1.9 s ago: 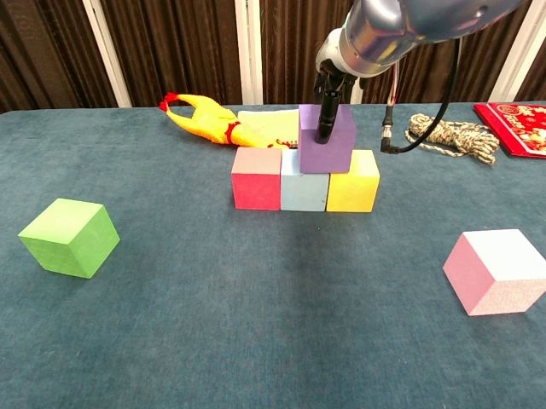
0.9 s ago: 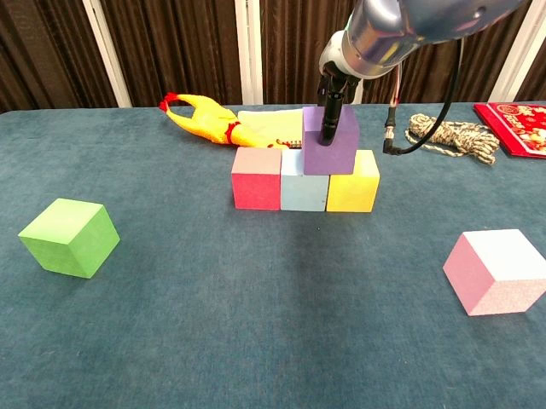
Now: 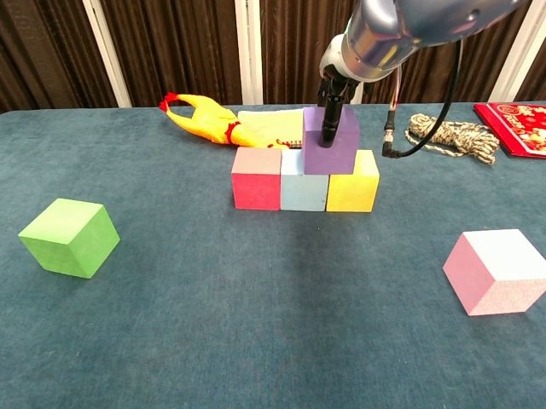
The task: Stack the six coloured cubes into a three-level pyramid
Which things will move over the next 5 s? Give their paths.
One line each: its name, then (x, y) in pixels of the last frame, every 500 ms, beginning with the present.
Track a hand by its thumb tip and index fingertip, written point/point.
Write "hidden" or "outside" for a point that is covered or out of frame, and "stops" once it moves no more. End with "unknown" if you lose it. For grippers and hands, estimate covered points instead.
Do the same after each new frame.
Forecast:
right robot hand: (326, 144)/(323, 119) (328, 141)/(323, 116) (320, 144)/(319, 107) (320, 131)/(317, 81) (382, 78)/(385, 20) outside outside outside outside outside outside
left robot hand: outside outside outside outside outside outside outside outside (59, 249)/(123, 171) (52, 248)/(119, 181) (45, 246)/(106, 193)

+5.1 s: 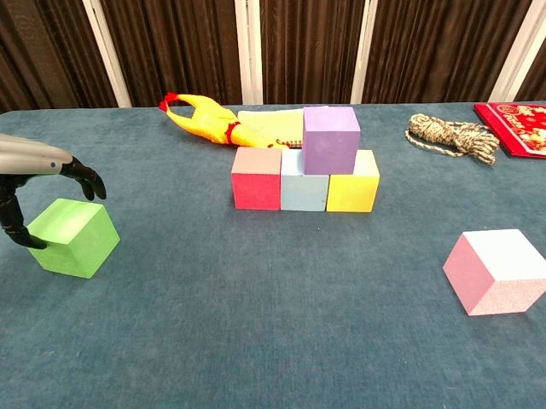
left robot hand: (44, 245)/(103, 196) (47, 244)/(100, 202) (38, 242)/(97, 195) (33, 245)/(97, 190) (30, 247)/(94, 192) (36, 245)/(93, 197) (38, 241)/(92, 196) (31, 246)/(91, 196) (29, 251)/(87, 202) (31, 249)/(86, 203) (32, 239)/(83, 196)

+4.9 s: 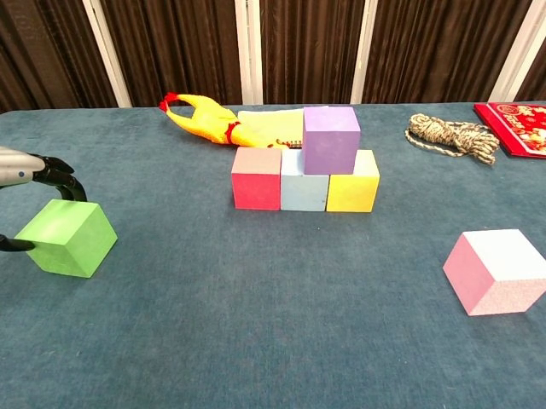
green cube: (67, 238) (66, 212) (102, 133) (173, 98) (210, 102) (220, 105) (234, 113) (245, 114) (255, 122) (265, 126) (268, 129)
left robot hand: (32, 246)/(84, 203) (32, 217)/(79, 176) (70, 133)/(108, 94) (149, 95)/(177, 60) (192, 97)/(216, 66) (204, 99)/(227, 69) (219, 106)/(240, 78) (231, 108)/(252, 79) (241, 117)/(261, 86) (250, 122)/(269, 90) (254, 125)/(273, 94)

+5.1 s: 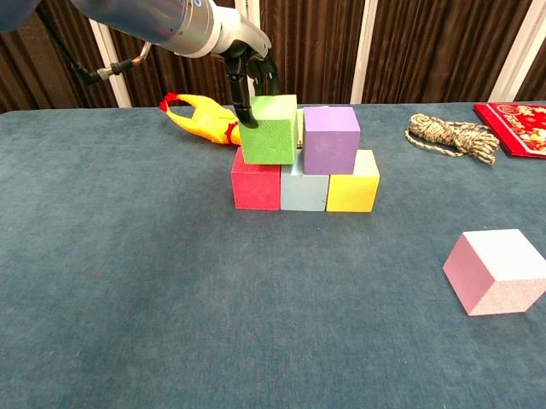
left robot hand: (254, 125)/(274, 95) (257, 130)/(276, 99) (261, 131)/(281, 99) (261, 132)/(281, 100) (258, 133)/(278, 103) stops

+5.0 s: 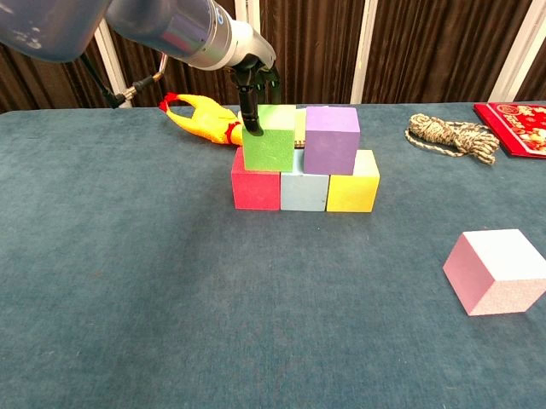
left robot hand: (258, 133)/(276, 103) (259, 137)/(279, 104) (261, 133)/(278, 100) (264, 134)/(281, 101) (264, 136)/(280, 103) (265, 139)/(281, 105) (266, 139)/(282, 106) (267, 139)/(282, 105) (268, 138)/(282, 105) (267, 141)/(283, 105) (266, 145)/(283, 105)

